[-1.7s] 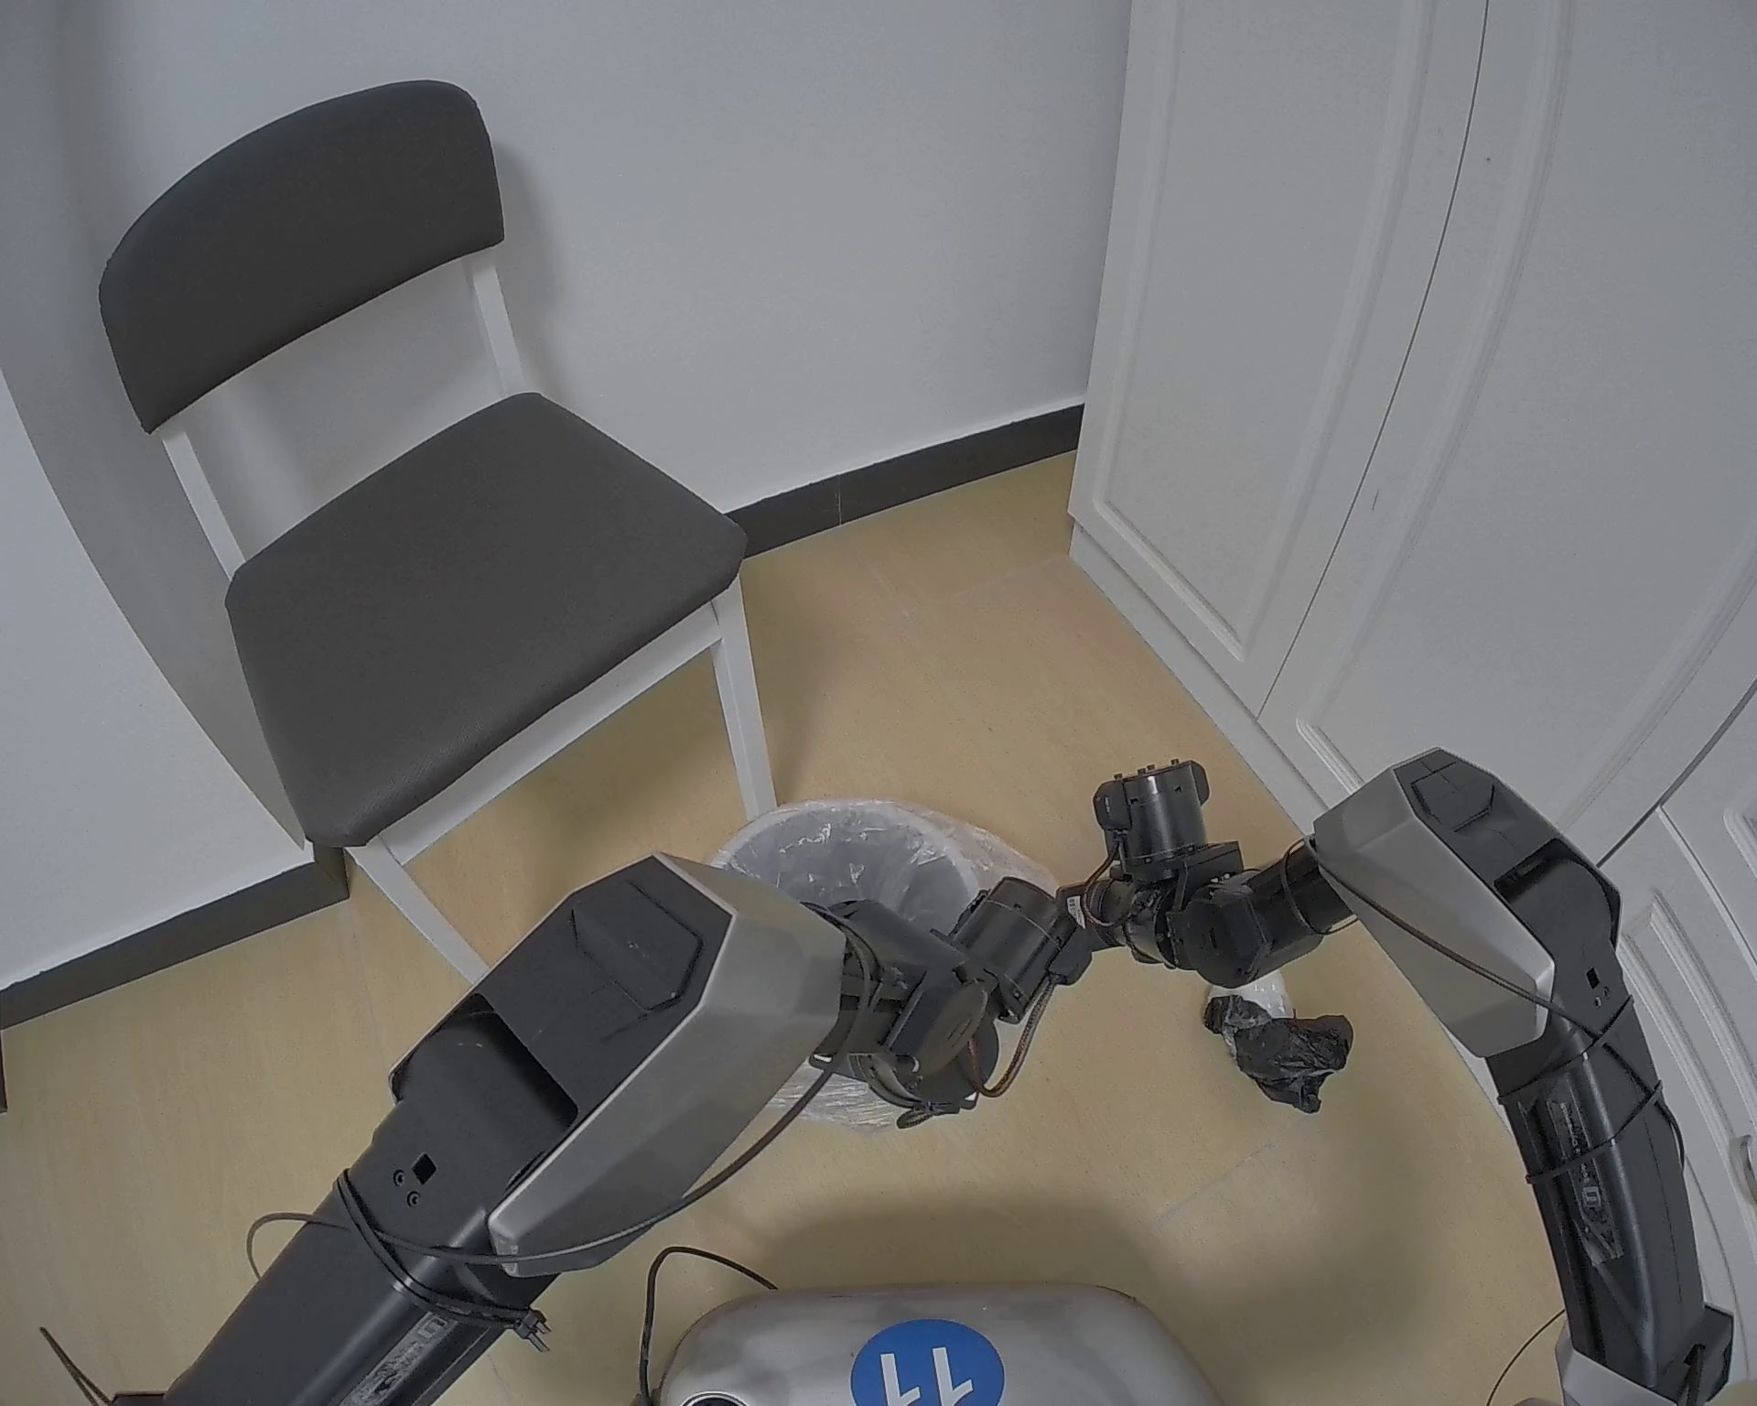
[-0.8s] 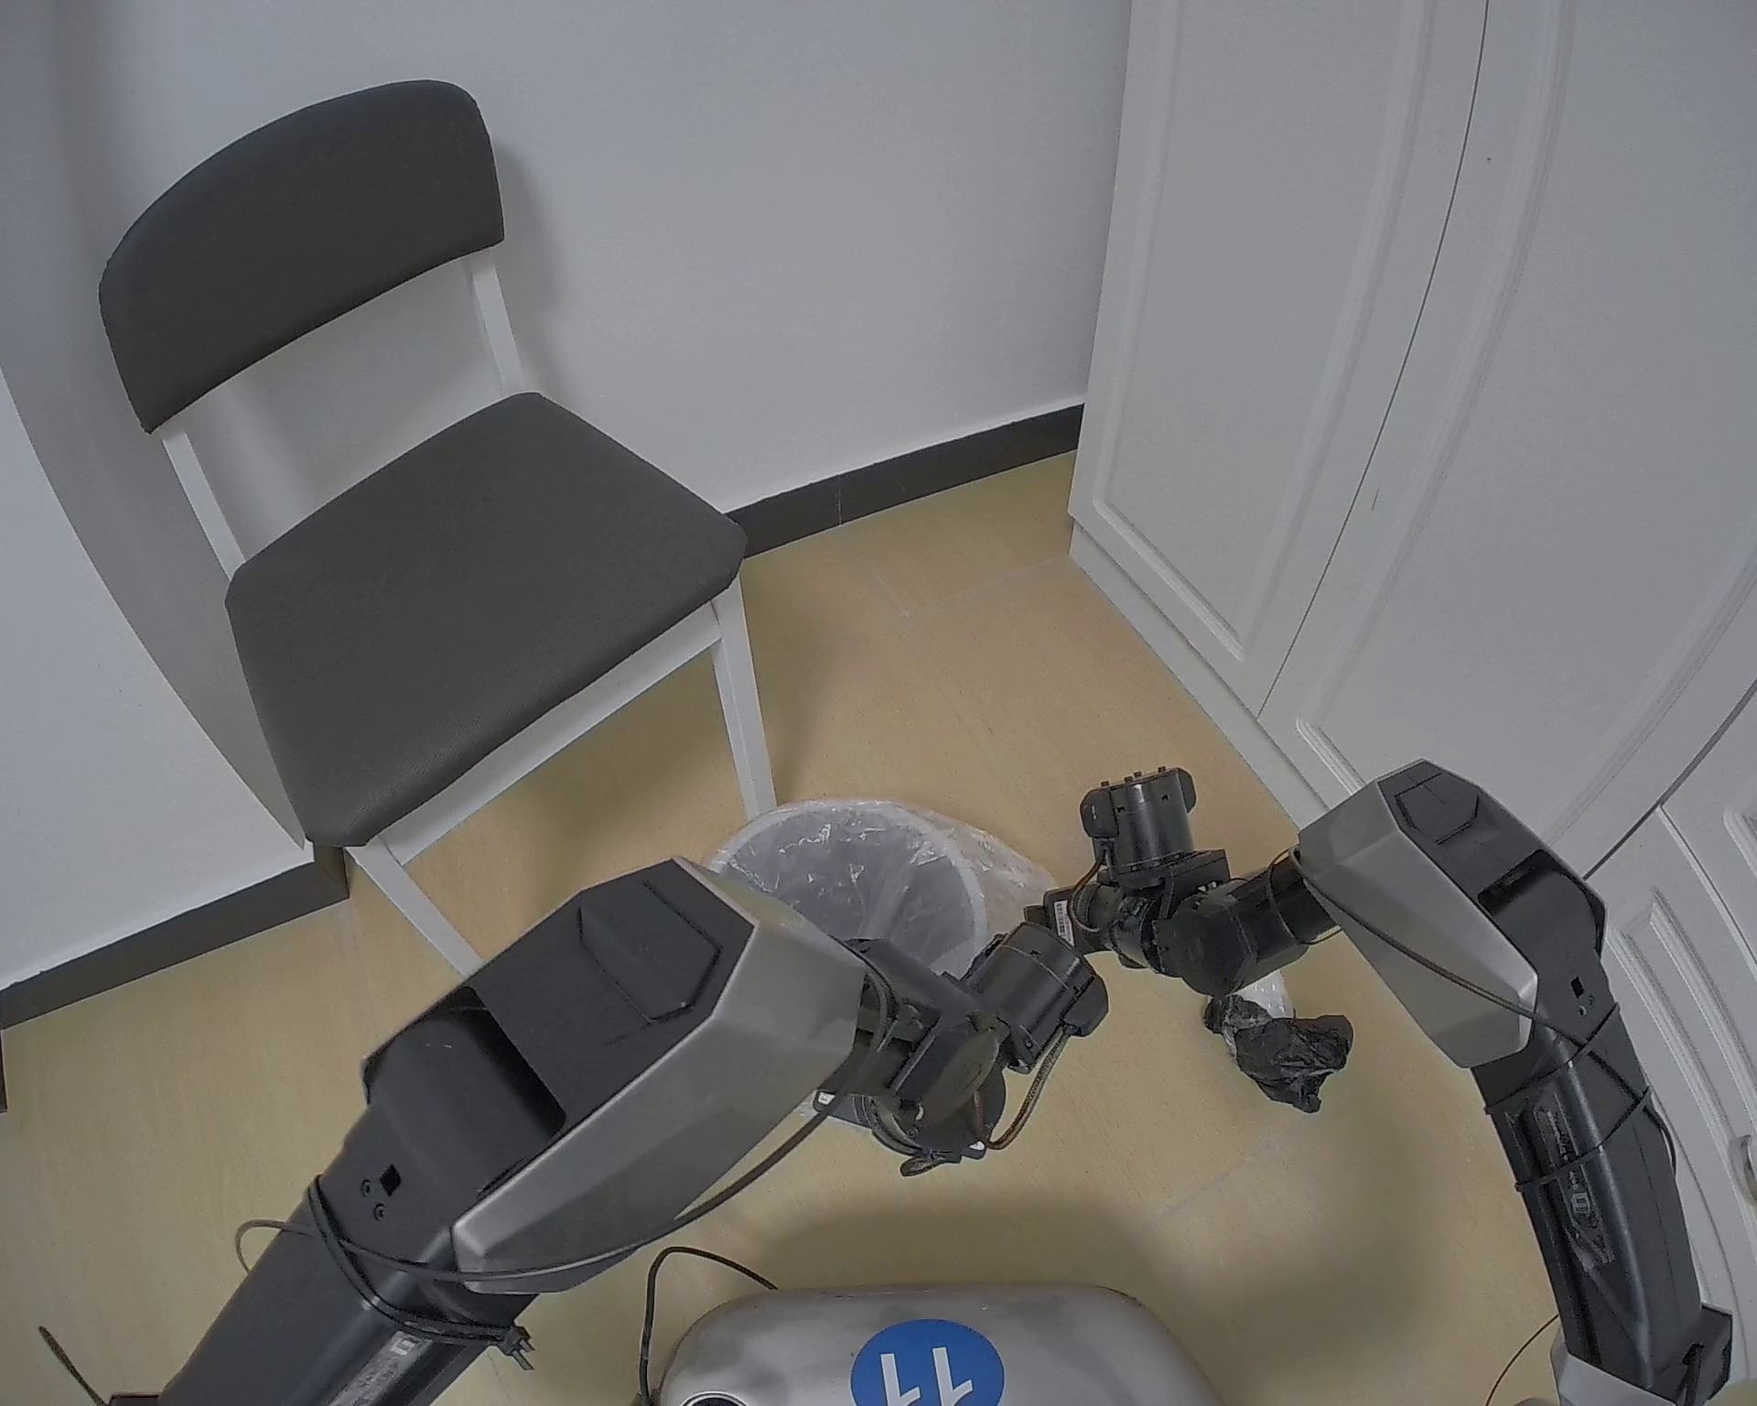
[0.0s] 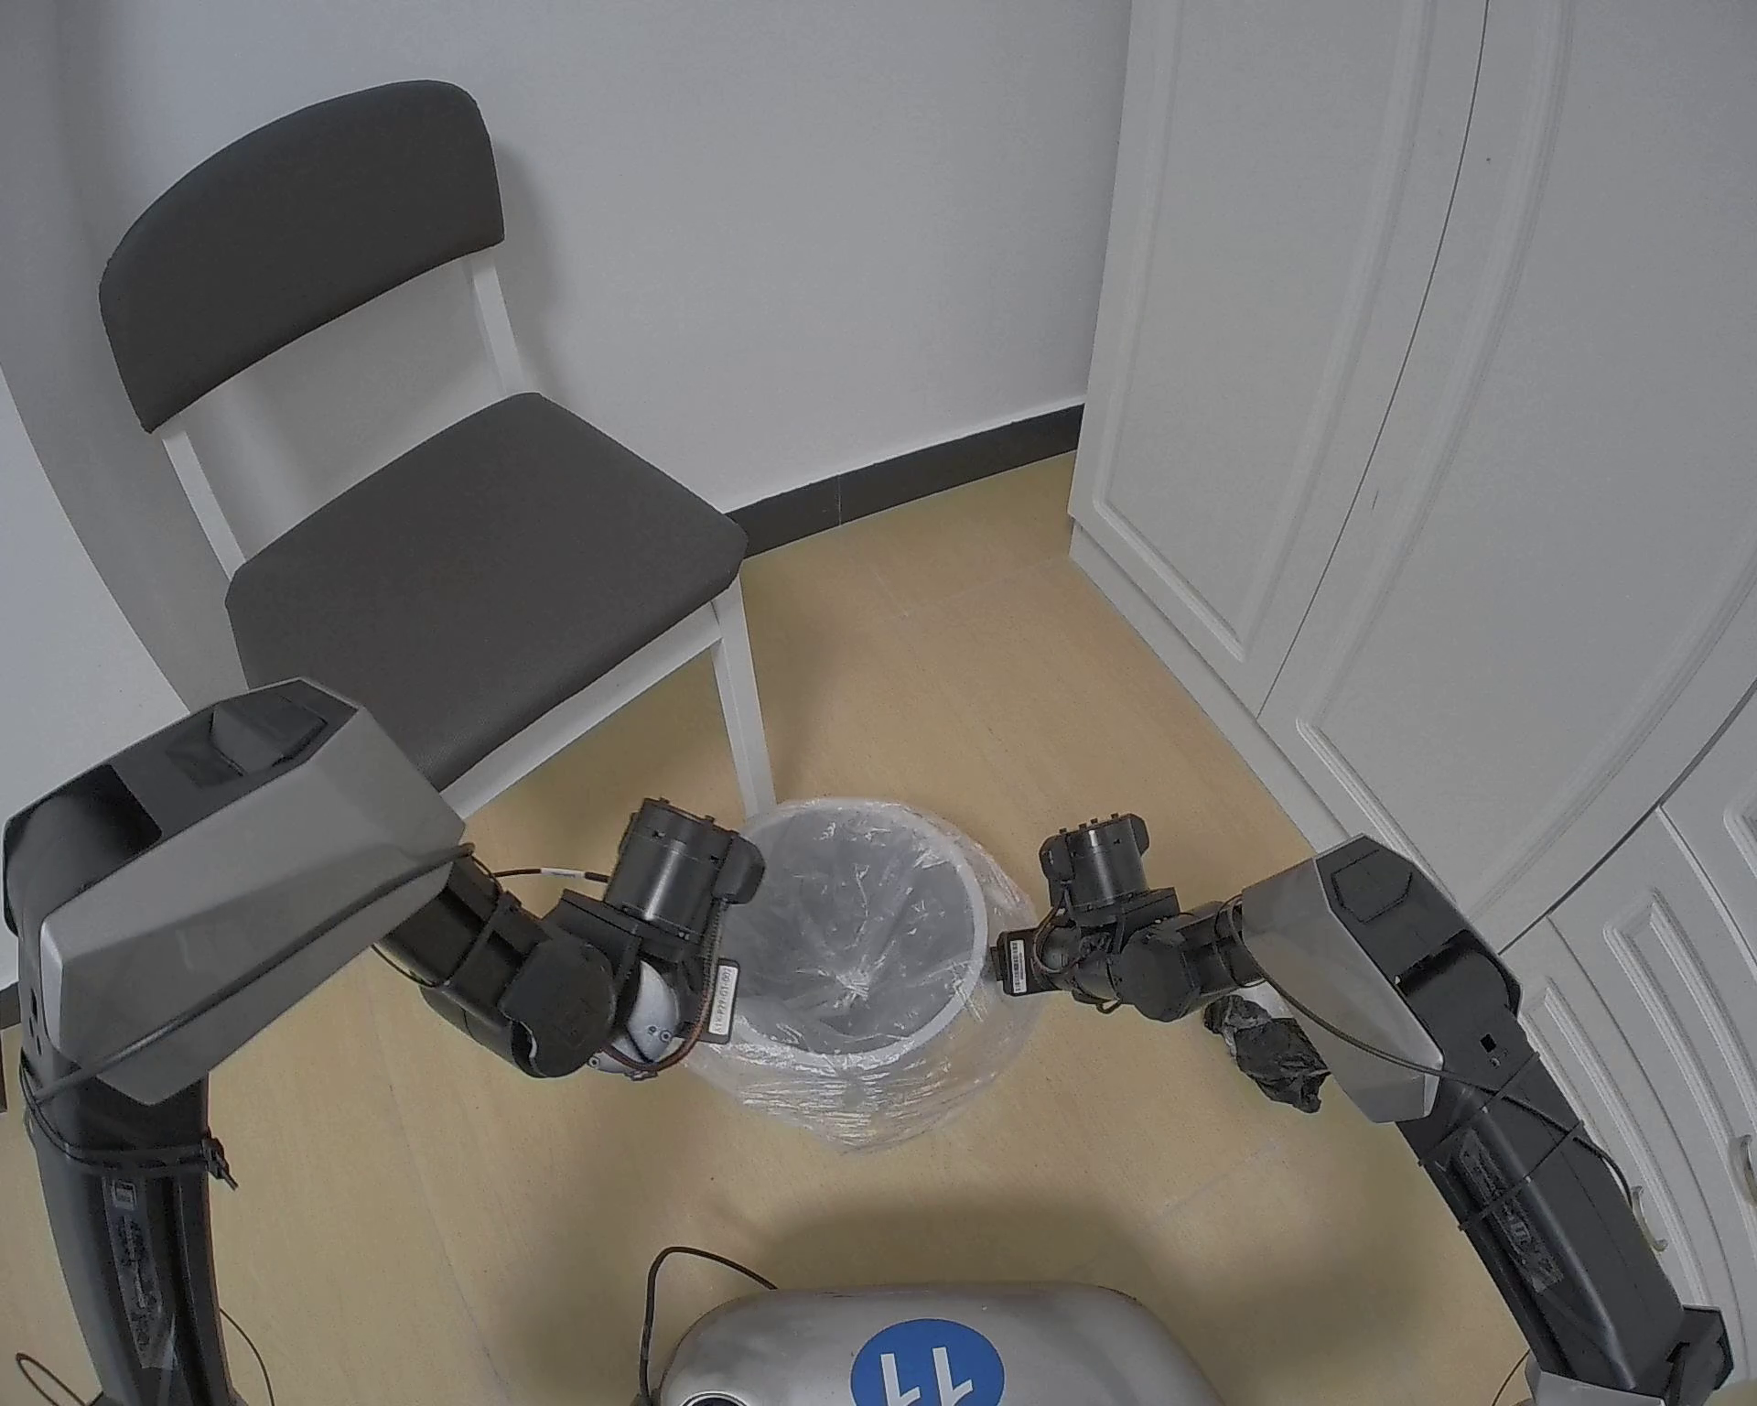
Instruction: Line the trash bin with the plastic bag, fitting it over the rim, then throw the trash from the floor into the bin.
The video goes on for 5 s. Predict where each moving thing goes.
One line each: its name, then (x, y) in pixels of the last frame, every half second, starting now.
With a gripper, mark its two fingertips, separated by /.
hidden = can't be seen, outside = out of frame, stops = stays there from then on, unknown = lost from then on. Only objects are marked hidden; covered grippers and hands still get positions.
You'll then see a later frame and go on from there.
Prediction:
robot's left gripper: (655, 976)/(663, 978) (650, 966)/(657, 967) (691, 962)/(698, 964) (684, 1001)/(691, 1002) (683, 969)/(689, 971) (674, 957)/(679, 958) (659, 946)/(665, 947) (688, 966)/(695, 968) (701, 992)/(708, 993) stops
robot's right gripper: (981, 955)/(1080, 940) (995, 961)/(1093, 951) (1003, 960)/(1101, 951) (1004, 959)/(1102, 950) (1006, 959)/(1103, 950) (1006, 957)/(1104, 948) (1007, 955)/(1104, 946) (1007, 955)/(1105, 945) (1007, 952)/(1105, 943) stops

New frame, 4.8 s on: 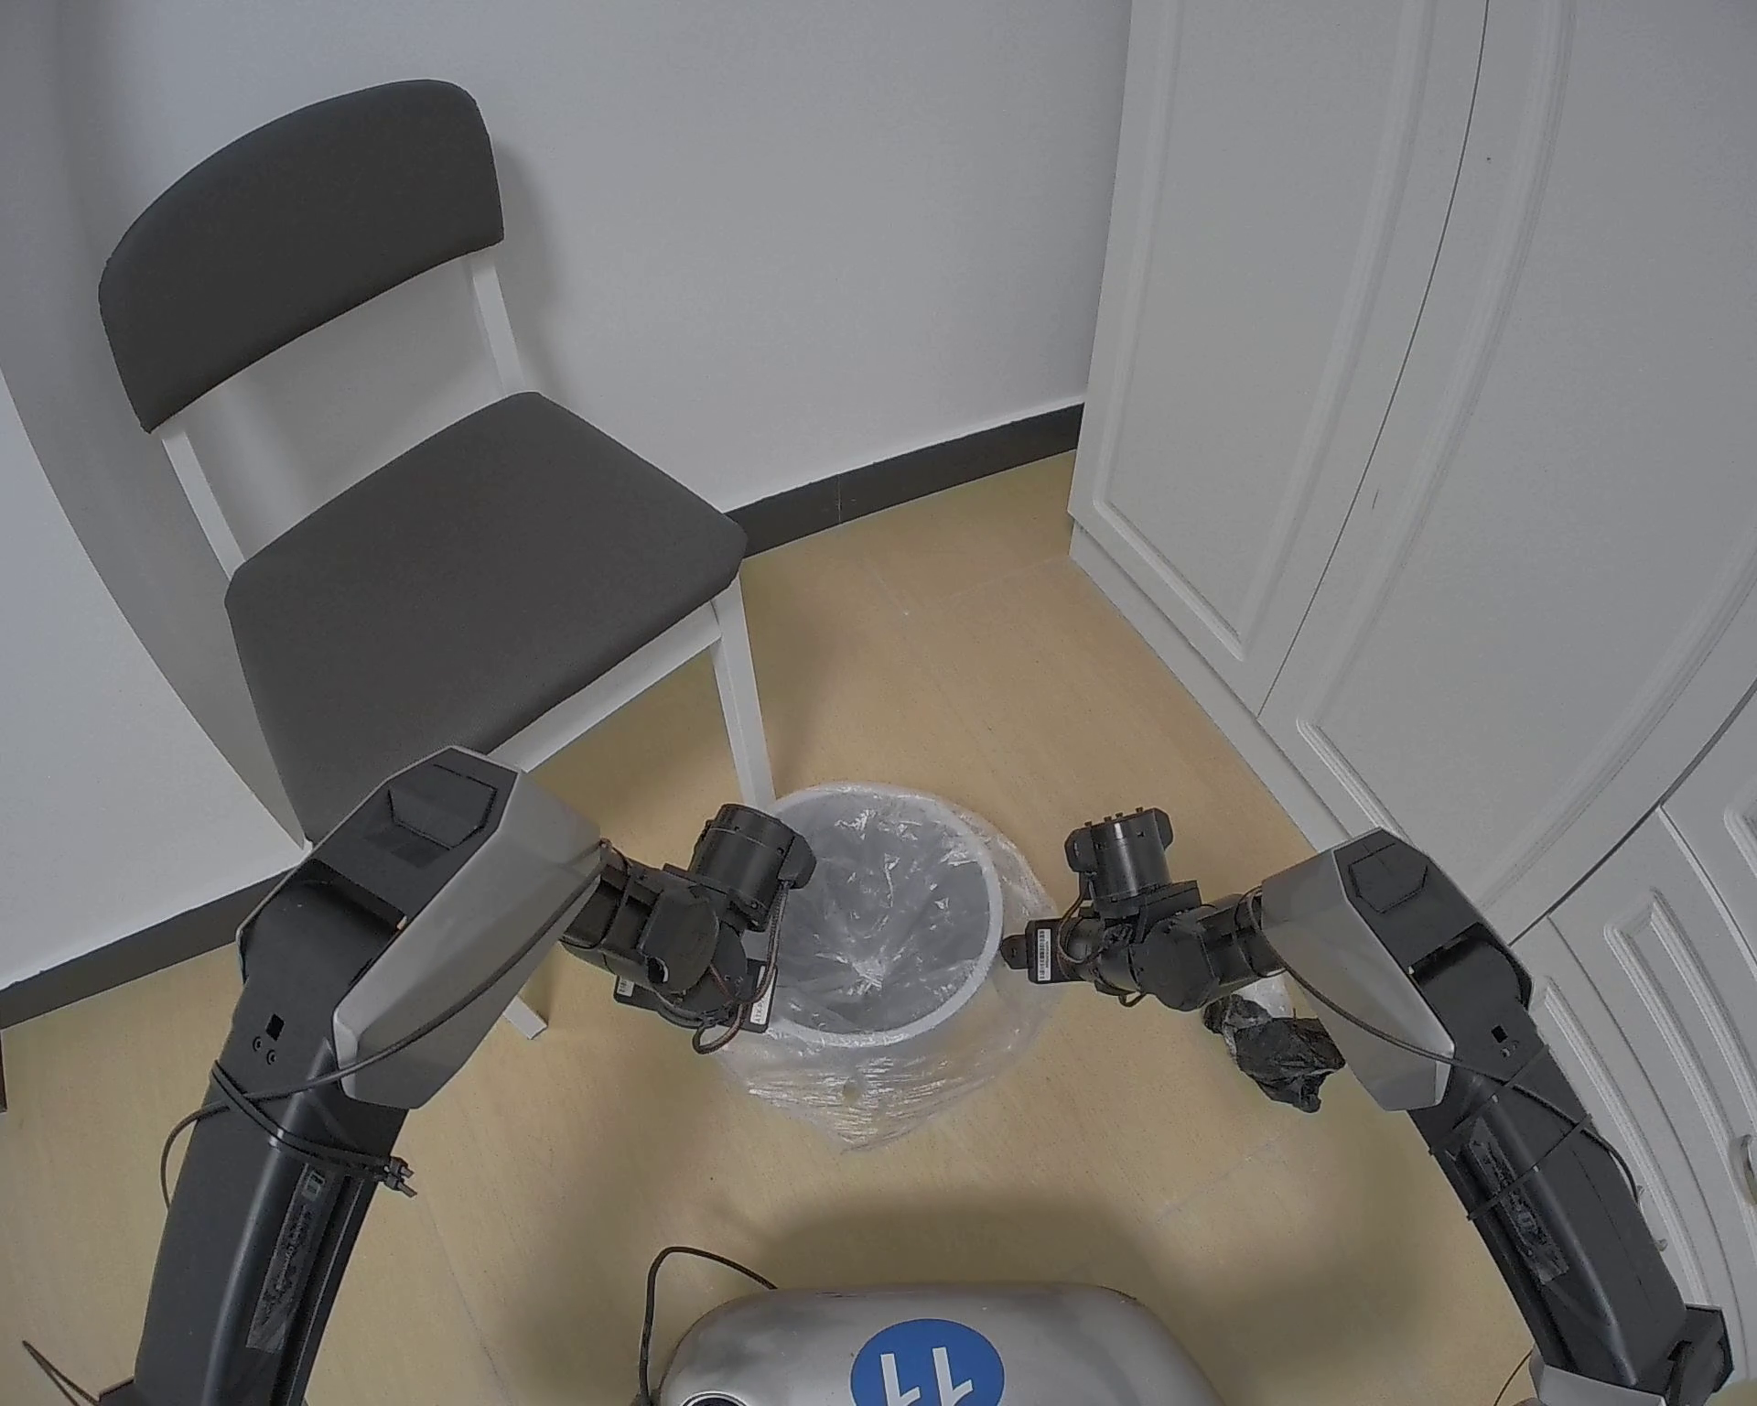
robot's left gripper: (692, 993)/(698, 994) (687, 957)/(694, 959) (699, 941)/(706, 942) (607, 923)/(772, 945) (455, 876)/(637, 895) (314, 857)/(481, 870) (251, 821)/(421, 868) (291, 839)/(462, 884) (294, 831)/(459, 862) (301, 846)/(465, 881) (322, 863)/(487, 904)
robot's right gripper: (1009, 945)/(1107, 937) (1035, 929)/(1138, 927) (1098, 936)/(1211, 931) (1206, 927)/(1322, 922) (1285, 948)/(1403, 921) (1425, 1024)/(1540, 969) (1515, 916)/(1627, 886) (1463, 926)/(1574, 909) (1370, 980)/(1471, 979) (1342, 965)/(1431, 980) (1281, 933)/(1368, 947)

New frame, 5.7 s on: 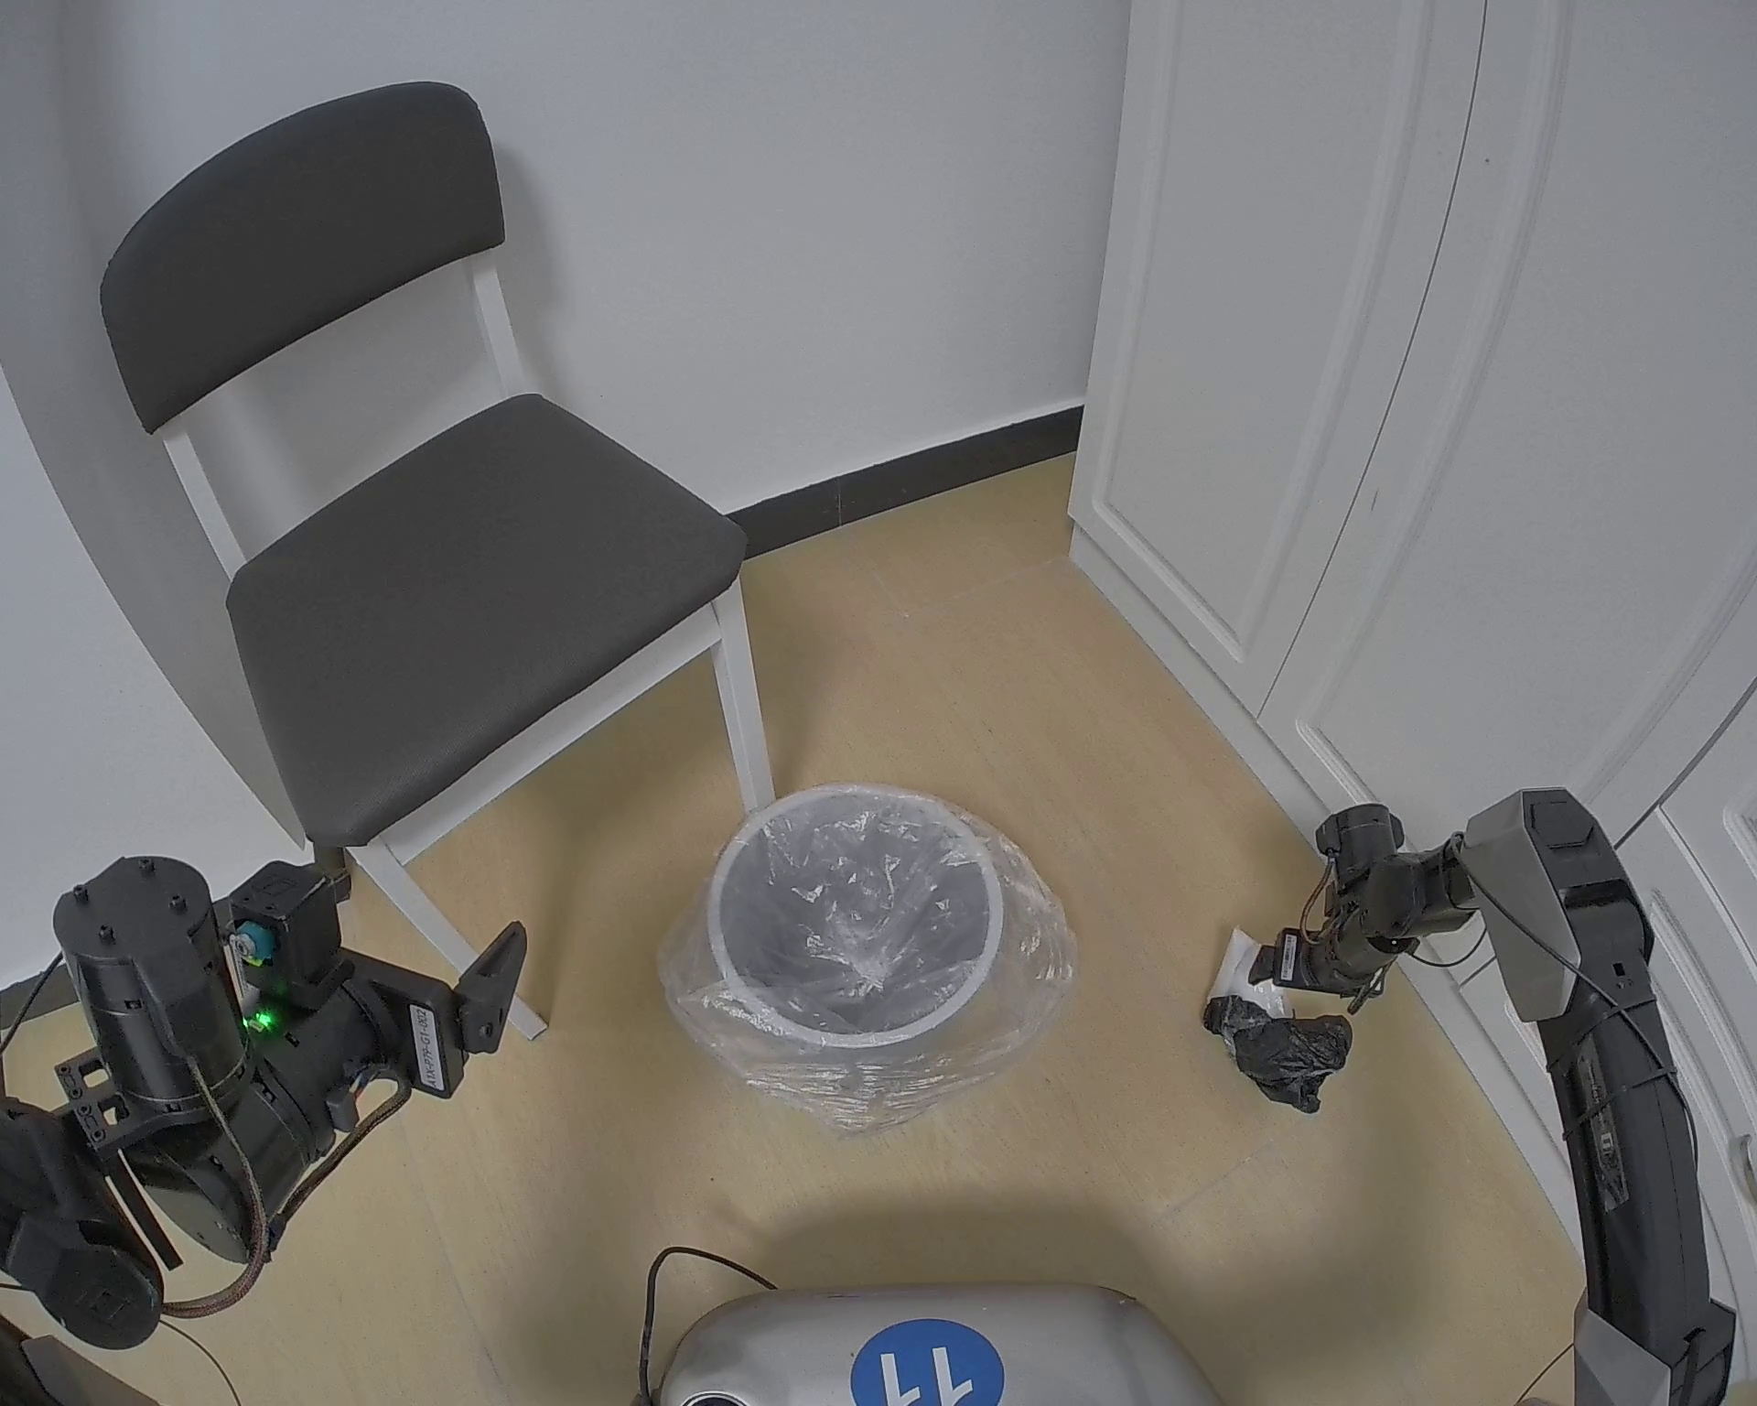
crumpled black plastic: (1282, 1052) (1282, 1052) (1279, 1052) (1277, 1052) (1274, 1053) (1271, 1054) (1278, 1052) (1273, 1034) (1274, 997) (1282, 978) (1290, 956)
white plastic wrapper: (1249, 983) (1249, 983) (1247, 983) (1246, 983) (1246, 983) (1246, 983) (1244, 987) (1226, 982) (1208, 980) (1211, 986) (1216, 964)
robot's left gripper: (346, 883)/(513, 932) (355, 892)/(522, 944) (363, 900)/(531, 957) (369, 910)/(538, 969) (374, 918)/(542, 979) (374, 918)/(542, 980) (374, 918)/(542, 979) (373, 917)/(541, 979) (369, 913)/(538, 974) (363, 905)/(533, 969) (358, 900)/(529, 963)
robot's right gripper: (1259, 979)/(1344, 990) (1267, 1014)/(1350, 1013) (1256, 1026)/(1337, 1026) (1254, 1027)/(1336, 1027) (1260, 1026)/(1331, 1027) (1294, 1025)/(1299, 1025) (1308, 1018)/(1312, 1018) (1284, 999)/(1288, 999) (1280, 951)/(1285, 951) (1281, 935)/(1286, 936) (1288, 907)/(1292, 908)

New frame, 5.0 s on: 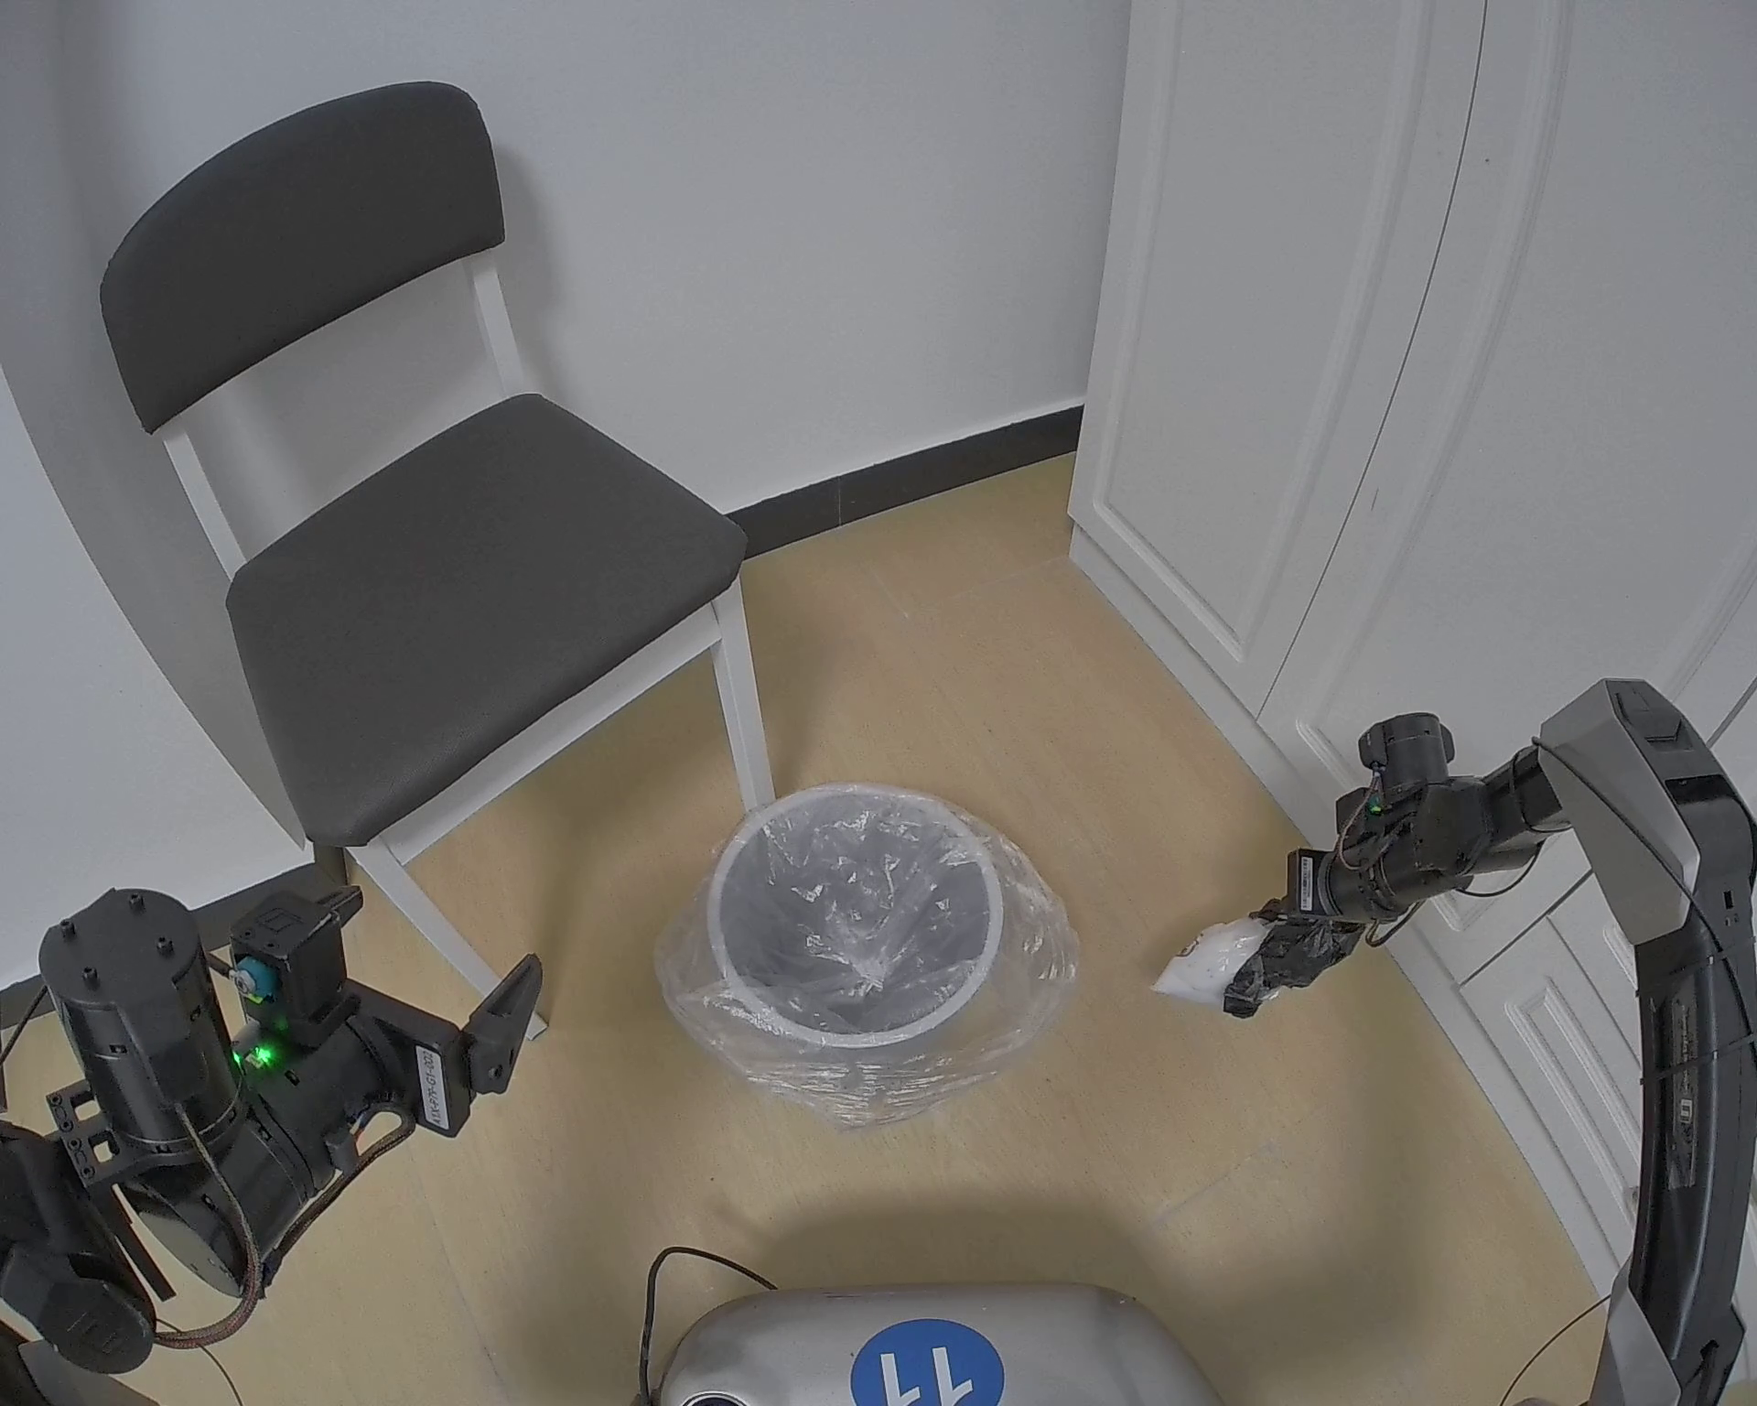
round gray trash bin: (857, 920) (857, 920) (857, 920) (857, 920) (857, 920) (857, 927) (857, 936) (857, 946) (857, 962) (857, 980) (857, 983)
clear plastic bag: (865, 953) (865, 953) (865, 953) (865, 953) (865, 953) (865, 959) (865, 968) (865, 976) (866, 991) (867, 1007) (868, 1011)
crumpled black plastic: (1290, 956) (1309, 908) (1329, 859) (1396, 818) (1424, 806) (1429, 743) (1431, 666) (1433, 589) (1281, 574) (1092, 574) (970, 672)
white plastic wrapper: (1216, 964) (1241, 920) (1266, 876) (1344, 845) (1379, 847) (1387, 819) (1390, 783) (1394, 746) (1245, 735) (1059, 731) (969, 819)
robot's left gripper: (358, 900)/(529, 963) (357, 899)/(528, 962) (299, 843)/(473, 909) (162, 749)/(335, 814) (106, 725)/(276, 791) (71, 711)/(237, 781) (77, 711)/(244, 791) (141, 749)/(311, 866) (158, 776)/(329, 901) stops
robot's right gripper: (1288, 907)/(1292, 908) (1298, 872)/(1303, 872) (1343, 805)/(1348, 804) (1431, 748)/(1436, 745) (1454, 757)/(1458, 751) (1484, 712)/(1488, 705) (1520, 649)/(1521, 640) (1488, 577)/(1487, 568) (1336, 569)/(1335, 560) (1114, 593)/(1113, 585) (931, 701)/(930, 693)

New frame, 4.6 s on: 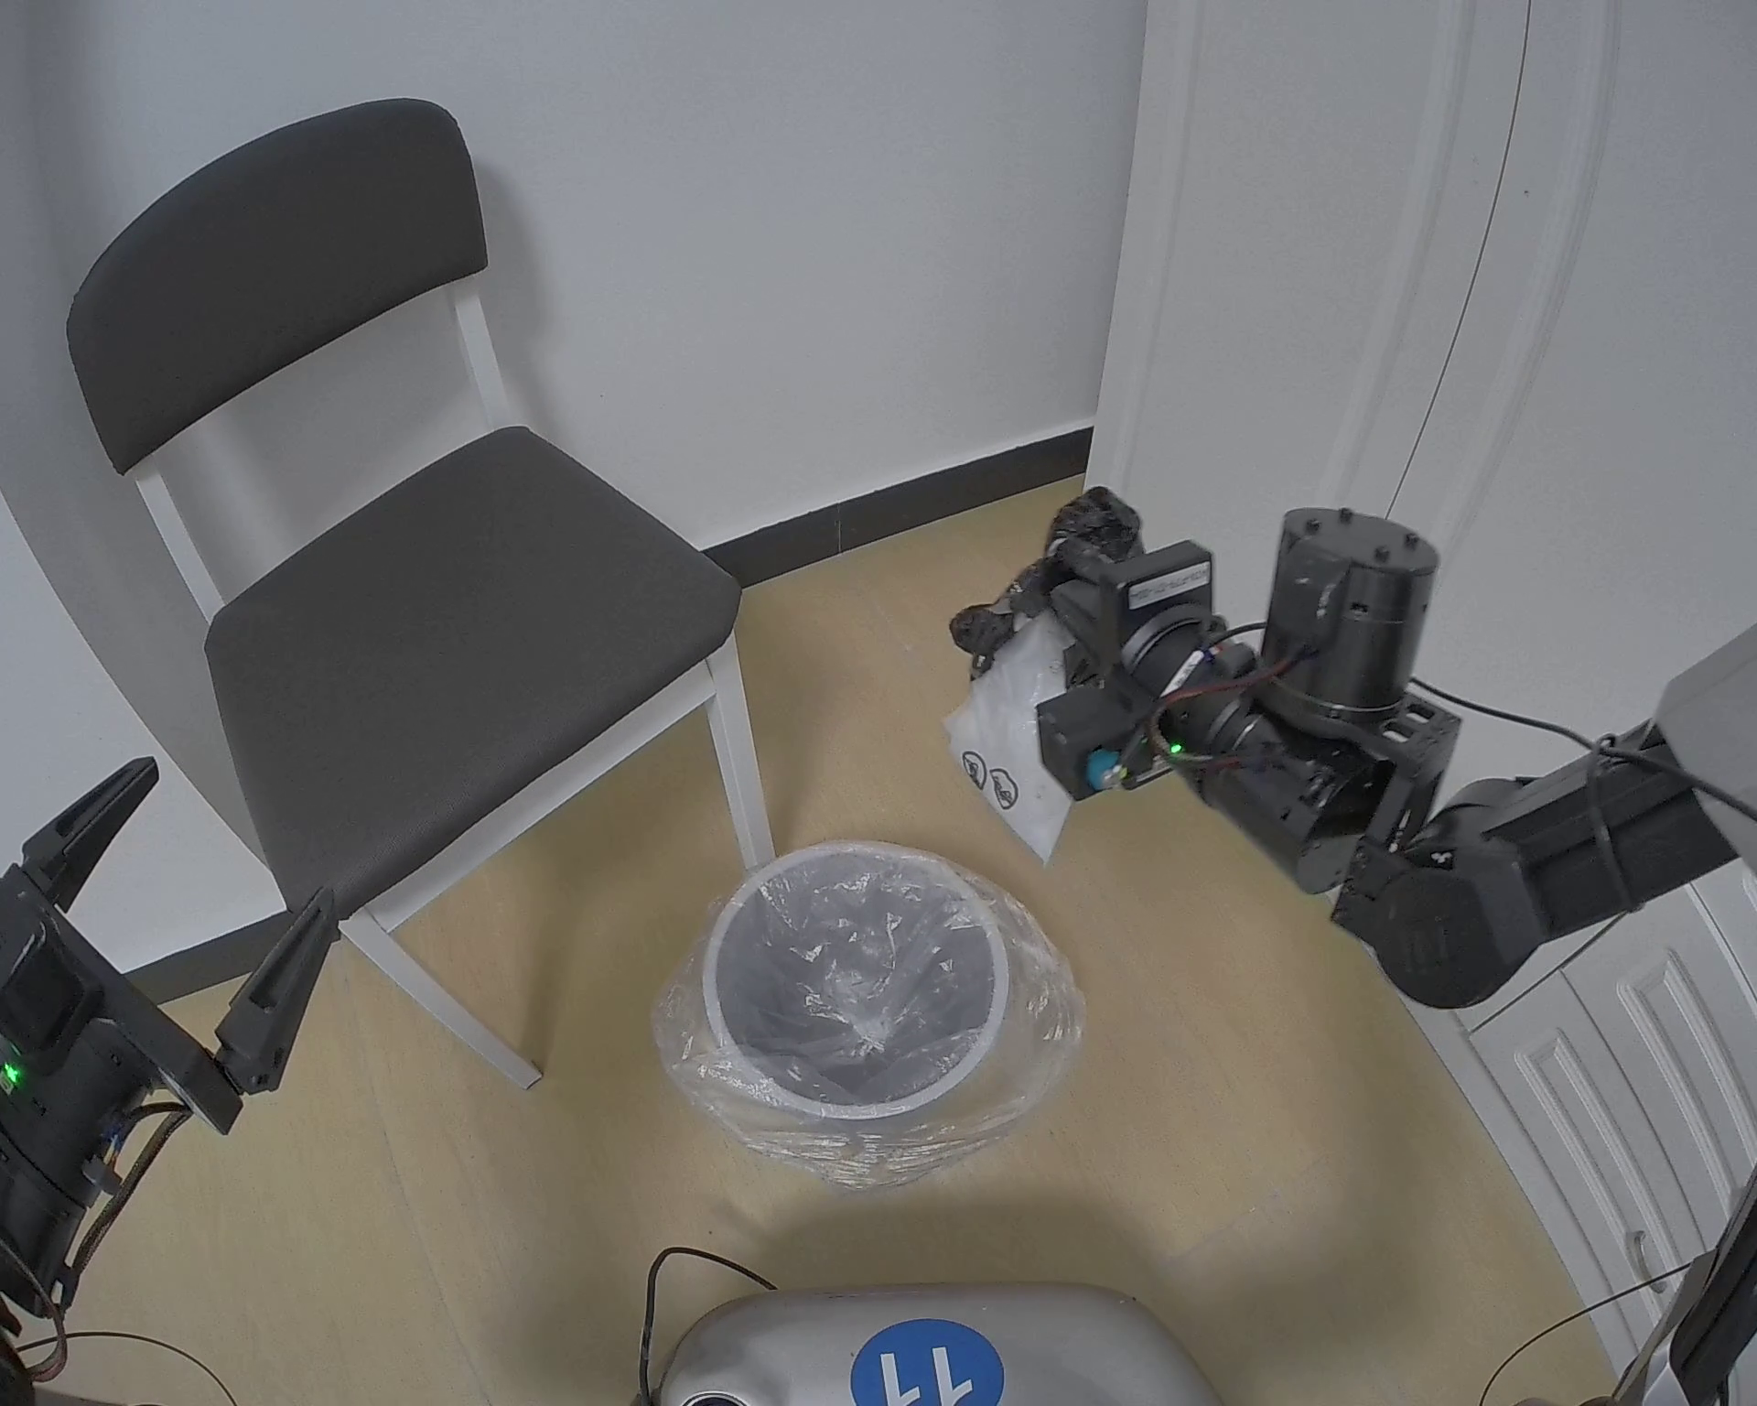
crumpled black plastic: (1054, 574) (949, 696) (843, 818) (850, 823) (857, 827) (865, 832) (853, 897) (858, 921) (867, 902) (846, 920) (834, 898)
white plastic wrapper: (1021, 730) (955, 842) (889, 953) (884, 954) (878, 955) (873, 956) (853, 999) (852, 1013) (861, 998) (852, 1011) (842, 993)
robot's right gripper: (1064, 601)/(1063, 593) (908, 725)/(906, 718) (868, 828)/(866, 821) (854, 898)/(852, 891) (859, 899)/(857, 893) (870, 858)/(869, 852) (860, 957)/(859, 951) (884, 984)/(883, 978) (878, 930)/(877, 924) (849, 989)/(847, 984) (847, 916)/(847, 911)

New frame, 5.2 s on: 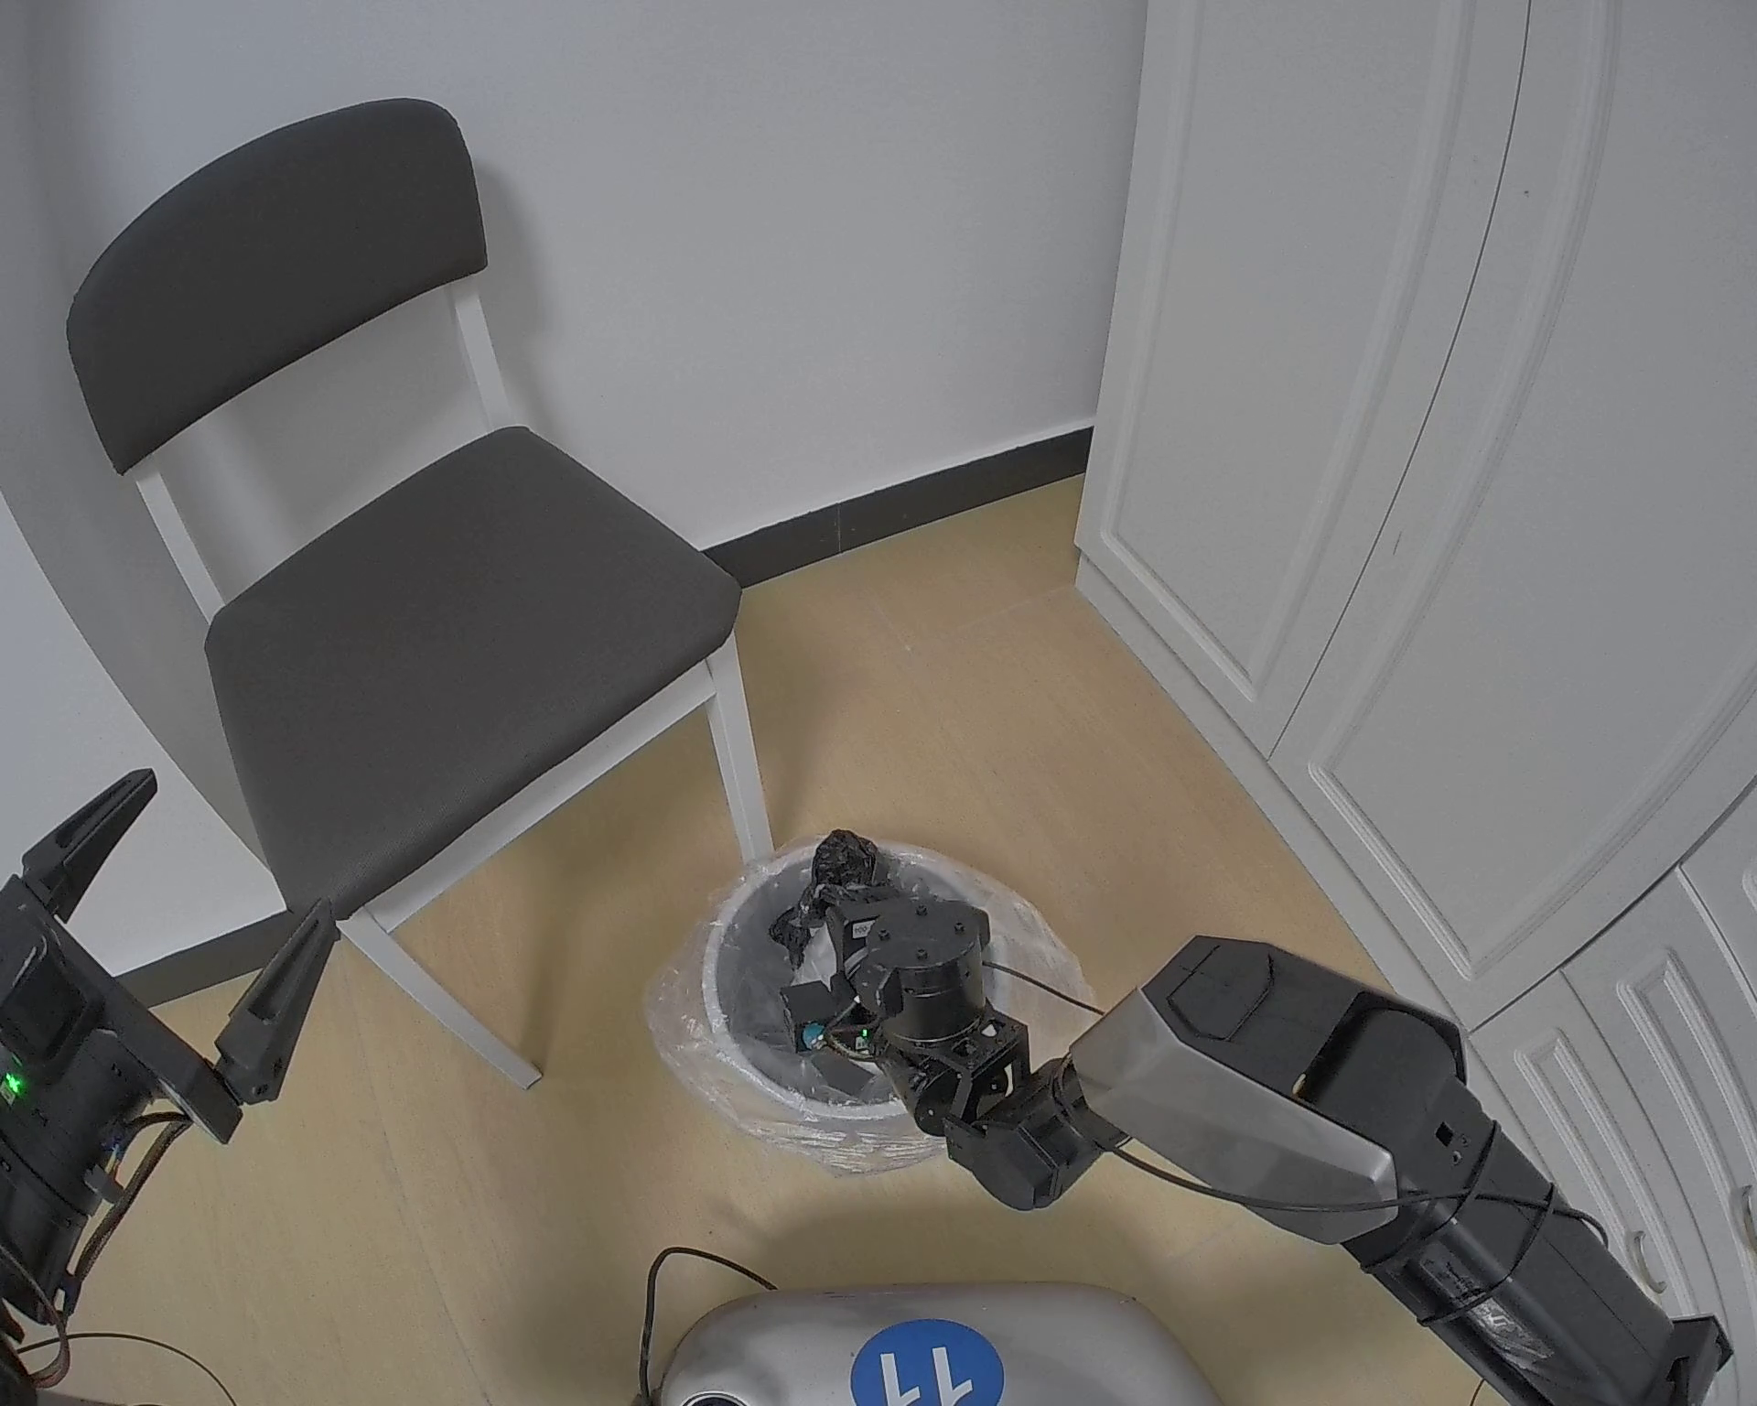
crumpled black plastic: (829, 890) (844, 922) (846, 934) (847, 939) (851, 931) stops
white plastic wrapper: (837, 986) (856, 1010) stops
robot's left gripper: (150, 783)/(320, 905) (151, 786)/(322, 909) (152, 786)/(322, 909) (156, 791)/(326, 915) (166, 805)/(336, 930) stops
robot's right gripper: (835, 917)/(835, 911) (850, 957)/(850, 952) (845, 975)/(846, 970) (873, 958)/(875, 952) (870, 949)/(873, 944) (846, 954)/(849, 948) (825, 993)/(877, 888) (808, 951)/(869, 844) (869, 891)/(932, 785) (892, 932)/(948, 829) (884, 930)/(937, 826)

